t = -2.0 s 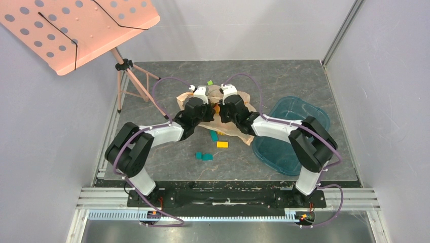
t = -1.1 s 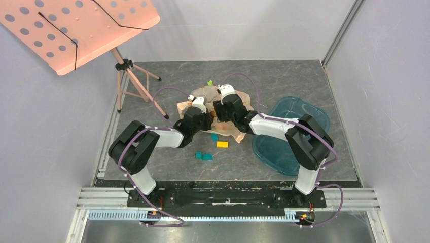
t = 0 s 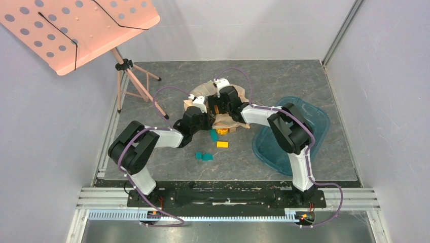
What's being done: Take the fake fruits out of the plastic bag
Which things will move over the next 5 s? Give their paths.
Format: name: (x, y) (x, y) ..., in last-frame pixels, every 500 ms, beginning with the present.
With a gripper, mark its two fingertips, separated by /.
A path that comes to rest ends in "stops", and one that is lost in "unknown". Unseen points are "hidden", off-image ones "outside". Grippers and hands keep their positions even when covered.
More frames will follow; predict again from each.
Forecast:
round orange fake peach: (216, 109) (218, 111) (223, 114) (227, 114) (252, 105) (281, 109) (286, 121) (286, 121) (287, 121) hidden (287, 121)
robot's left gripper: (215, 119)/(215, 119) (214, 120)/(214, 120) (214, 120)/(214, 120) (214, 119)/(214, 119) (214, 120)/(214, 120) (214, 120)/(214, 120) (214, 120)/(214, 120) (213, 120)/(213, 120) (212, 119)/(212, 119) (209, 118)/(209, 118) (205, 120)/(205, 120)
robot's right gripper: (212, 108)/(227, 102) (215, 109)/(229, 103) (215, 112)/(229, 105) (214, 113)/(228, 105) (248, 98)/(264, 96) (280, 111)/(296, 116) (279, 117)/(295, 123) (278, 116)/(294, 121) (281, 103)/(301, 107) (233, 105)/(244, 99) (216, 119)/(223, 114)

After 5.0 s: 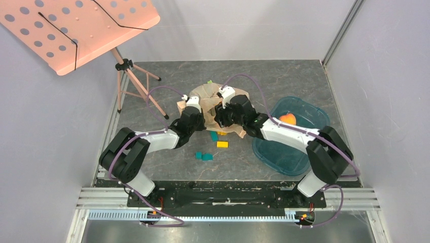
red and yellow fake mango: hidden hidden hidden hidden hidden hidden hidden (223, 111) (221, 108) (231, 98) (250, 88)
robot's right gripper: (216, 118)/(222, 114) (214, 108)/(222, 104) (218, 106)/(228, 96) (218, 105)/(229, 91) (219, 103)/(229, 89) (219, 101)/(225, 92) (222, 111)/(228, 102) (220, 115)/(225, 105) (214, 112)/(220, 102) (216, 100)/(224, 92) (250, 89)/(260, 86)

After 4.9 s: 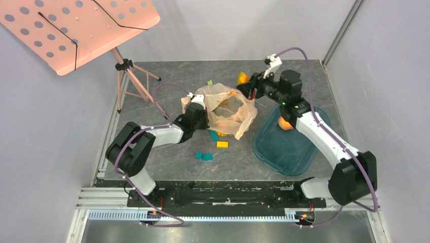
red and yellow fake mango: (247, 85) (278, 111) (279, 127) (279, 135) (278, 139) stops
robot's right gripper: (238, 86)/(247, 82) (269, 102)/(281, 102) (272, 123)/(284, 123) (272, 132)/(283, 132) (271, 137)/(283, 137) (270, 135)/(286, 135) (261, 102)/(278, 100) (222, 110)/(231, 106) (236, 125)/(241, 123) (242, 126)/(247, 125) (230, 110)/(235, 108)

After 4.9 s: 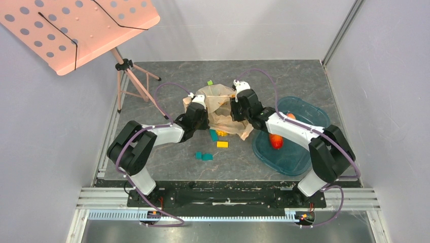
translucent peach-colored plastic bag: (222, 110) (224, 110) (228, 109) (228, 109) (229, 109) (227, 109) (226, 109) (226, 109) (228, 110) (230, 111) (231, 114)
robot's left gripper: (209, 121)/(209, 121) (209, 121)/(209, 121) (210, 121)/(210, 121) (210, 121)/(210, 121) (209, 116)/(209, 116) (210, 96)/(210, 96) (208, 74)/(208, 74) (208, 80)/(208, 80) (212, 91)/(212, 91) (214, 89)/(214, 89) (218, 97)/(218, 97)
robot's right gripper: (232, 113)/(237, 112) (233, 110)/(237, 109) (243, 115)/(247, 115) (239, 118)/(250, 117) (230, 111)/(243, 108) (225, 108)/(240, 105) (222, 108)/(237, 104) (222, 108)/(237, 104) (220, 108)/(235, 104) (218, 108)/(232, 103) (223, 107)/(239, 101)

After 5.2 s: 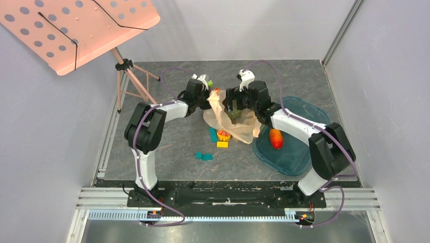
translucent peach-colored plastic bag: (232, 116) (233, 115) (233, 115) (233, 115) (235, 115) (235, 113) (234, 106) (234, 102) (226, 96) (225, 107) (235, 103)
robot's left gripper: (218, 104)/(218, 104) (209, 93)/(210, 92) (197, 110)/(211, 106) (203, 118)/(214, 112) (210, 113)/(213, 112) (211, 108)/(211, 108) (211, 90)/(211, 90) (214, 84)/(214, 84) (219, 71)/(219, 71) (226, 76)/(226, 76) (237, 84)/(237, 84)
robot's right gripper: (224, 102)/(240, 96) (233, 101)/(250, 94) (236, 101)/(254, 95) (236, 104)/(254, 97) (236, 106)/(253, 99) (237, 107)/(255, 100) (241, 112)/(258, 105) (243, 114)/(262, 107) (246, 114)/(264, 107) (246, 114)/(265, 108) (252, 111)/(272, 106)

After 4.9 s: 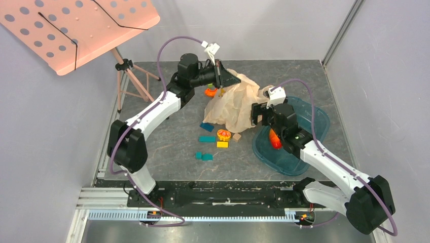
translucent peach-colored plastic bag: (236, 103) (225, 106) (219, 113) (220, 118) stops
robot's left gripper: (240, 80)/(240, 80) (208, 98)/(208, 98) (195, 115)/(195, 115) (192, 122)/(192, 122) stops
robot's right gripper: (251, 111)/(271, 107) (245, 113)/(264, 108) (227, 132)/(242, 123) (225, 144)/(239, 134) (232, 120)/(251, 112) (244, 117)/(260, 113) (235, 116)/(249, 115) (233, 117)/(245, 117) (234, 119)/(243, 120) (239, 117)/(241, 117) (240, 114)/(240, 114)

